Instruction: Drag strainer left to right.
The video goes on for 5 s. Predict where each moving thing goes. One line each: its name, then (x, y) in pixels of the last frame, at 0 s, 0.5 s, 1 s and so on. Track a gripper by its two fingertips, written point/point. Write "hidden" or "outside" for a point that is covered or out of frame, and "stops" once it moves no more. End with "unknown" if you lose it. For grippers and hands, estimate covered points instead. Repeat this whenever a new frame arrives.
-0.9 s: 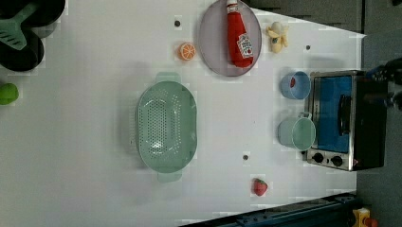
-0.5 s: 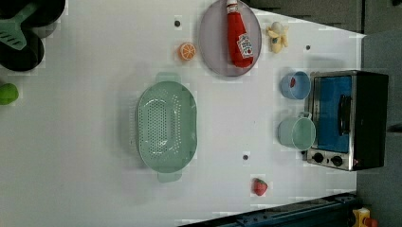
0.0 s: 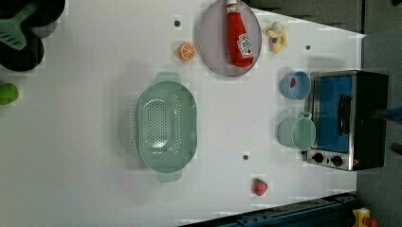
green oval strainer: (166, 127) (166, 127) (166, 127) (166, 127) (167, 127) (171, 128) (186, 125) (208, 125) (230, 120) (254, 116) (263, 118)
black robot gripper: (371, 115)/(391, 147) (239, 117)/(264, 146) (193, 115)/(209, 147) (171, 113)/(181, 145) (168, 113)/(174, 144) (177, 114)/(182, 144) (193, 110)/(196, 139) (214, 110)/(216, 137) (235, 107)/(236, 134) (258, 104)/(257, 130) (265, 105)/(266, 130)

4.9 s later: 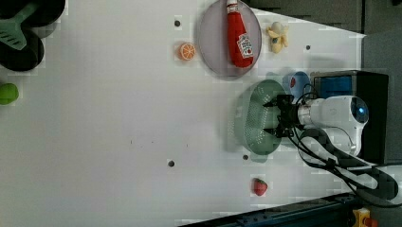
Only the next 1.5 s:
green oval strainer: (261, 118) (268, 120) stops
black robot gripper: (263, 105)/(264, 130) (270, 105)/(271, 130) (289, 100)/(295, 126) (347, 91)/(358, 121)

